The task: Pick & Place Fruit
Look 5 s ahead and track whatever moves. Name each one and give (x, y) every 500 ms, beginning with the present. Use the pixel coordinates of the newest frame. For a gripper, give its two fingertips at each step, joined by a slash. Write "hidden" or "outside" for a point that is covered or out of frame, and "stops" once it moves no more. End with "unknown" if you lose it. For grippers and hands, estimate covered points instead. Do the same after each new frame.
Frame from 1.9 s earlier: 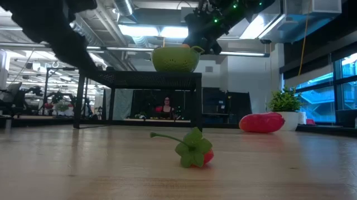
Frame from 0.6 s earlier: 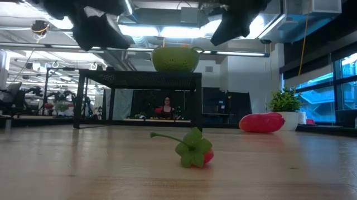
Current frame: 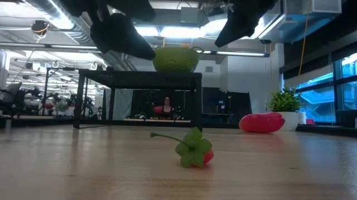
robot's left gripper: (154, 56)/(154, 19) (155, 67)/(164, 22) (142, 46)/outside (170, 24)/outside (191, 82)/(191, 60) (205, 127)/(214, 133) (207, 151)/(213, 173) (207, 154)/(211, 174) (214, 154)/(216, 166) (213, 162)/(213, 170) (211, 164)/(210, 171)

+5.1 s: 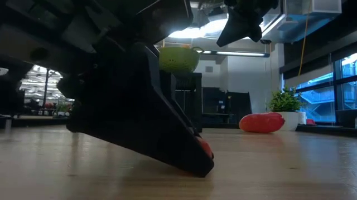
red toy strawberry with green stem: (196, 151) (195, 80) (194, 23) (185, 9) (180, 9) hidden hidden hidden hidden hidden hidden
robot's left gripper: (210, 164)/(210, 172) (216, 83)/(215, 79) (207, 27)/(207, 23) (195, 9)/(196, 7) (182, 16)/(184, 16) (175, 37)/(176, 37) (171, 43)/(172, 42) (171, 43)/(173, 42) (170, 42)/(173, 42) (162, 37)/(166, 38) (153, 26)/(155, 25)
robot's right gripper: (218, 45)/(219, 46) (224, 37)/(224, 37) (237, 34)/(237, 34) (247, 42)/(247, 42) (256, 47)/(257, 47) (263, 55)/(263, 54) (266, 62)/(266, 62) (261, 59)/(261, 59) (260, 59)/(261, 59) (261, 63)/(262, 62) (258, 70)/(266, 65)

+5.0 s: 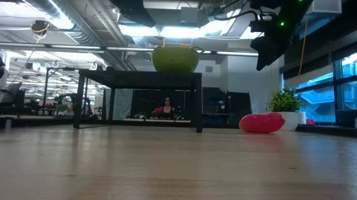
robot's left gripper: (153, 26)/(155, 25) (150, 32)/(151, 30) (138, 27)/(141, 23) (130, 33)/(133, 29) (124, 53)/(127, 48) (122, 56)/(125, 51) stops
robot's right gripper: (258, 70)/(266, 65) (258, 75)/(267, 69) (260, 78)/(266, 76) (260, 89)/(267, 86) (261, 102)/(267, 99) (264, 109)/(265, 106) (259, 108)/(262, 108) (265, 119)/(266, 117) (256, 120)/(260, 117) (256, 127)/(261, 124) (259, 132)/(263, 127)

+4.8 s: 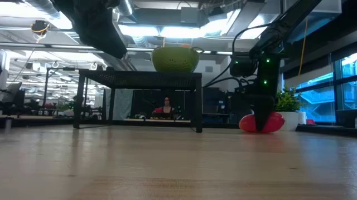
large red oblong toy fruit: (262, 123) (263, 123) (266, 118) (269, 94) (254, 64) (227, 31) (216, 14) (201, 23) (186, 33) (180, 38) (180, 41)
robot's right gripper: (258, 132)/(262, 128) (260, 131)/(264, 128) (263, 128)/(265, 125) (269, 103)/(273, 104) (250, 68)/(254, 79) (219, 29)/(221, 45) (211, 3)/(211, 20) outside/(191, 10) (173, 24)/(180, 31) (169, 43)/(176, 48) (171, 47)/(179, 51)

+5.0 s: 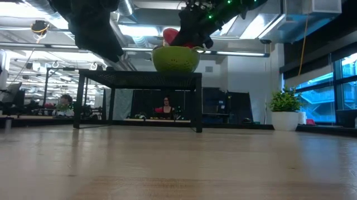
robot's left gripper: (118, 61)/(122, 55) (118, 61)/(122, 55) (118, 61)/(122, 55) (118, 61)/(122, 55) (118, 61)/(122, 55) (118, 60)/(122, 54) (118, 32)/(117, 23) (116, 18)/(115, 14) (111, 15)/(111, 15) (101, 29)/(101, 29) (96, 33)/(96, 33)
robot's right gripper: (171, 47)/(179, 51) (172, 48)/(180, 52) (171, 47)/(180, 51) (173, 40)/(183, 45) (189, 32)/(197, 38) (204, 26)/(208, 33) (231, 20)/(231, 29) (254, 7)/(251, 23) (261, 15)/(258, 30) (267, 11)/(263, 26) (266, 19)/(264, 32)

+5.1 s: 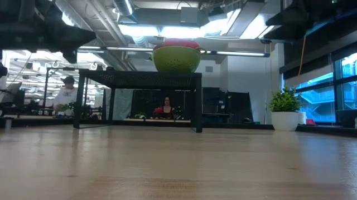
robot's right gripper: (266, 23)/(264, 36) (273, 38)/(273, 49) (280, 39)/(278, 51) (278, 45)/(274, 58) (286, 42)/(273, 59) stops

